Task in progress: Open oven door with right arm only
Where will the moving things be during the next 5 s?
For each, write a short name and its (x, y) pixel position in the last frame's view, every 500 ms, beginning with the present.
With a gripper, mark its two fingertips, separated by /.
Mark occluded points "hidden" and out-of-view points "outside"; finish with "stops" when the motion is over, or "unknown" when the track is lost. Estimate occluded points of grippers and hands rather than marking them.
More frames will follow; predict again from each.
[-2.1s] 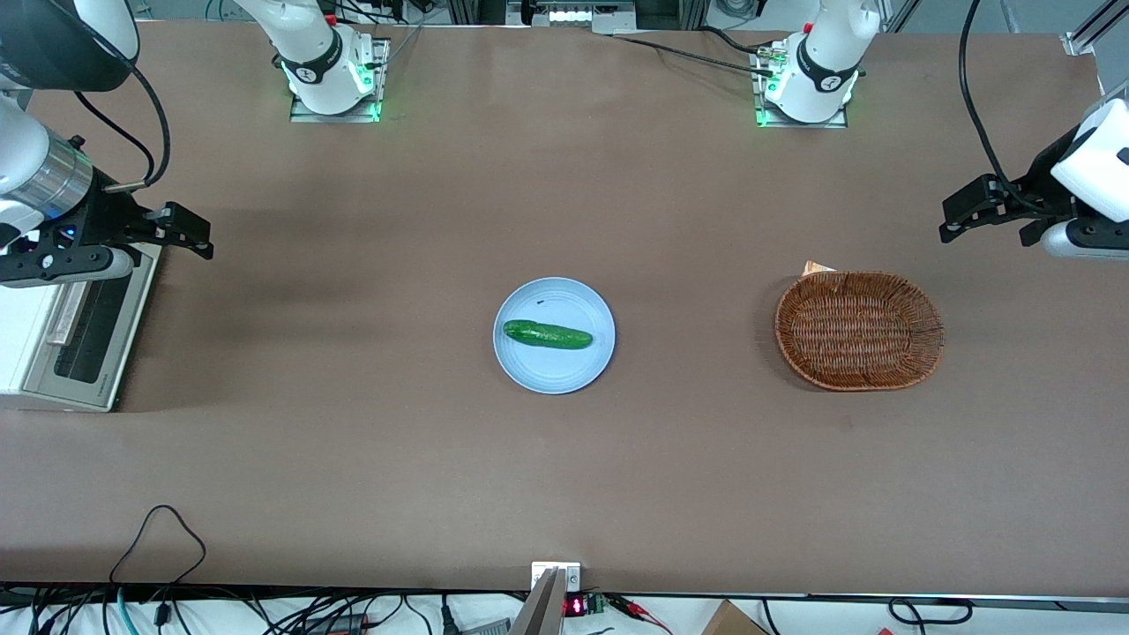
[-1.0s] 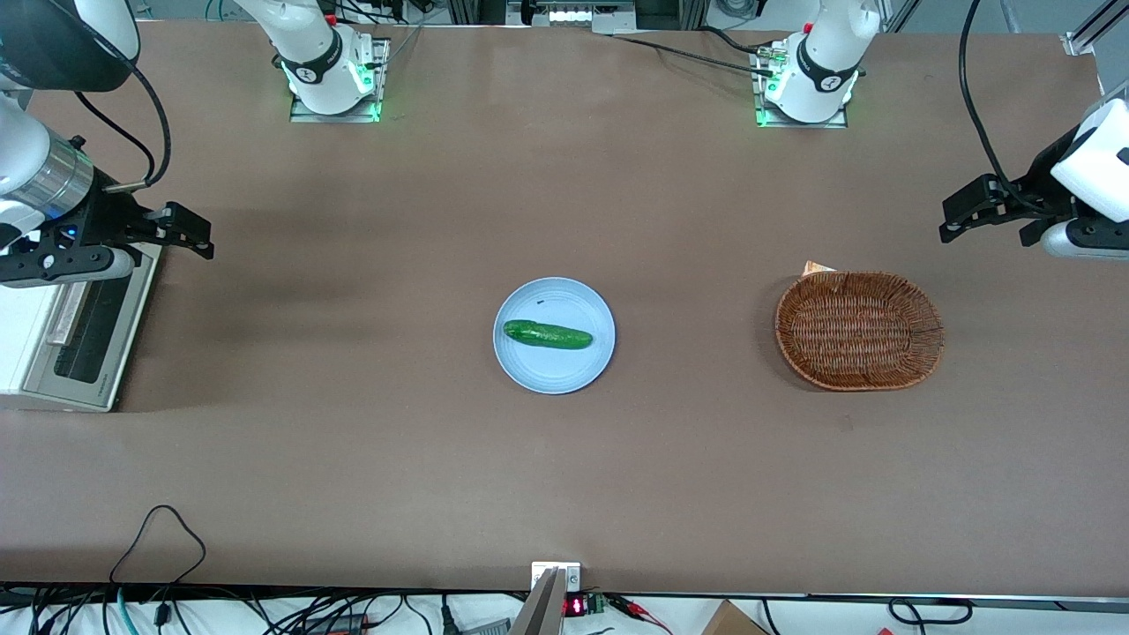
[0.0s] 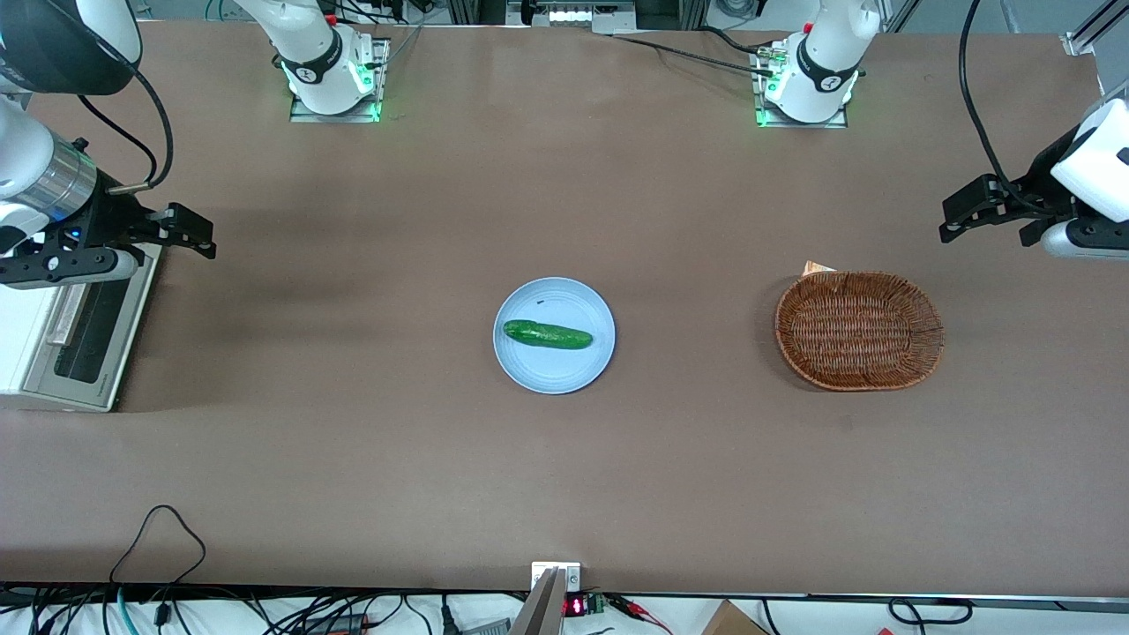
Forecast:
left gripper: (213, 256)/(212, 228) (213, 256)/(212, 228) (212, 257)/(209, 228) (198, 261)/(197, 229) (193, 263)/(194, 227) (176, 277)/(179, 244) (124, 298)/(128, 272) (88, 310)/(94, 290) (79, 309)/(85, 290) (70, 309)/(76, 291) (80, 309)/(85, 291)

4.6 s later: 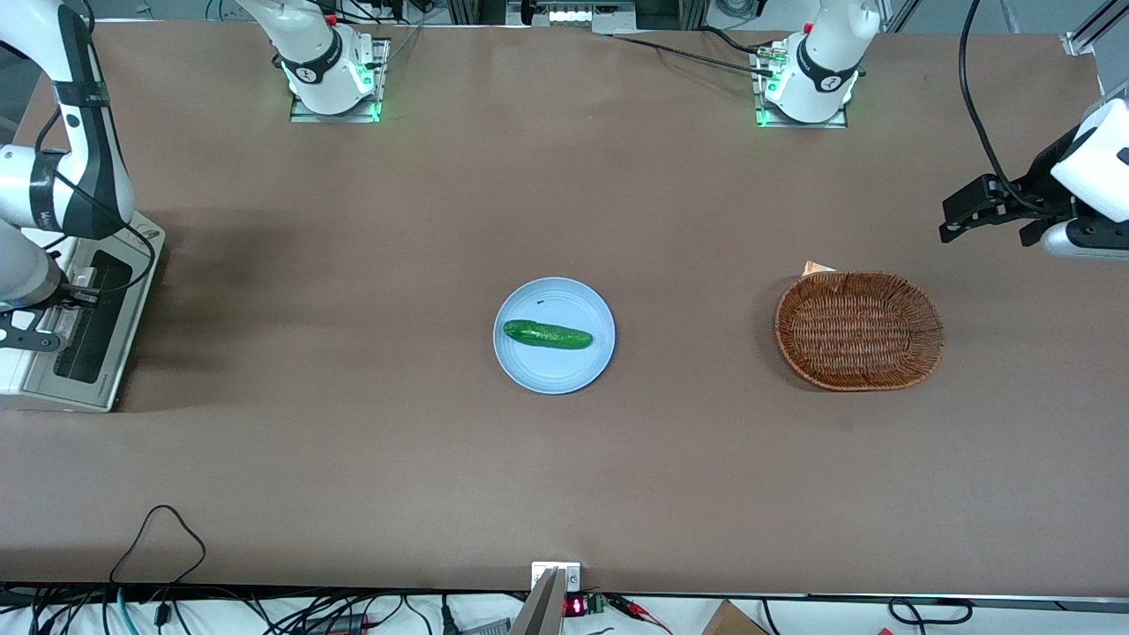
oven door with glass window: (95, 319) (100, 318) (112, 317) (128, 320) (147, 326) (162, 331) (168, 333) stops
left gripper: (69, 309)/(74, 291) (82, 309)/(88, 291) (108, 311)/(113, 293) (140, 316)/(146, 298) (177, 326)/(182, 308) (201, 336)/(207, 318) (210, 340)/(215, 322) (217, 343)/(222, 325) (224, 346)/(229, 328) (230, 346)/(236, 326) (213, 318)/(218, 295)

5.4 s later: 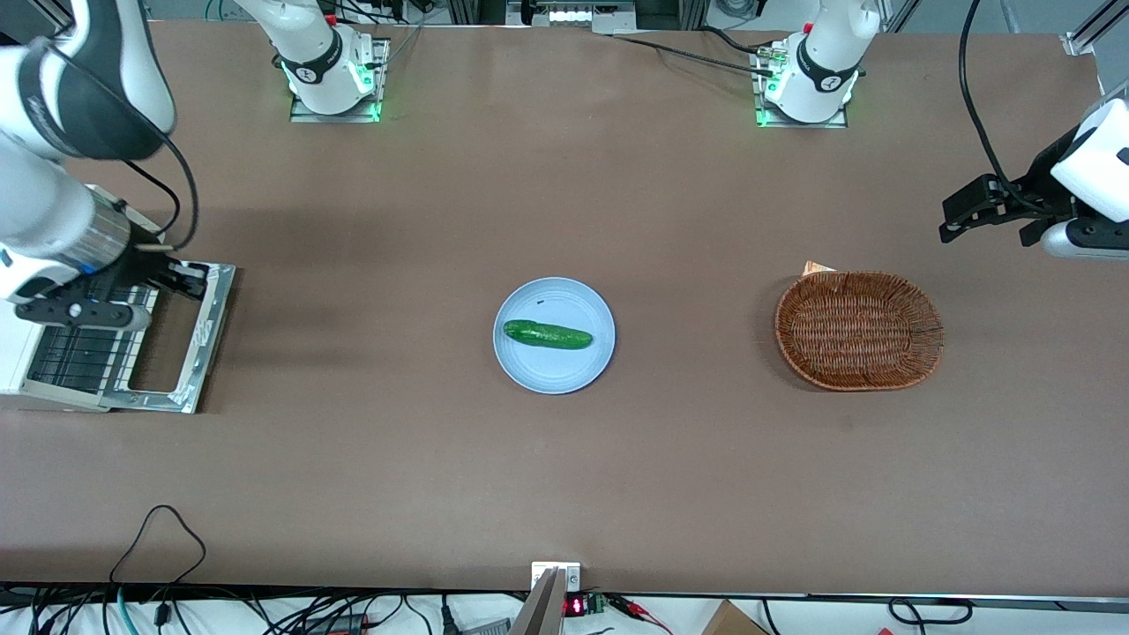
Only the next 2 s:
left gripper: (199, 296)/(205, 272) (183, 270)/(184, 237) (189, 256)/(186, 223) (200, 252)/(197, 224) (205, 248)/(203, 220)

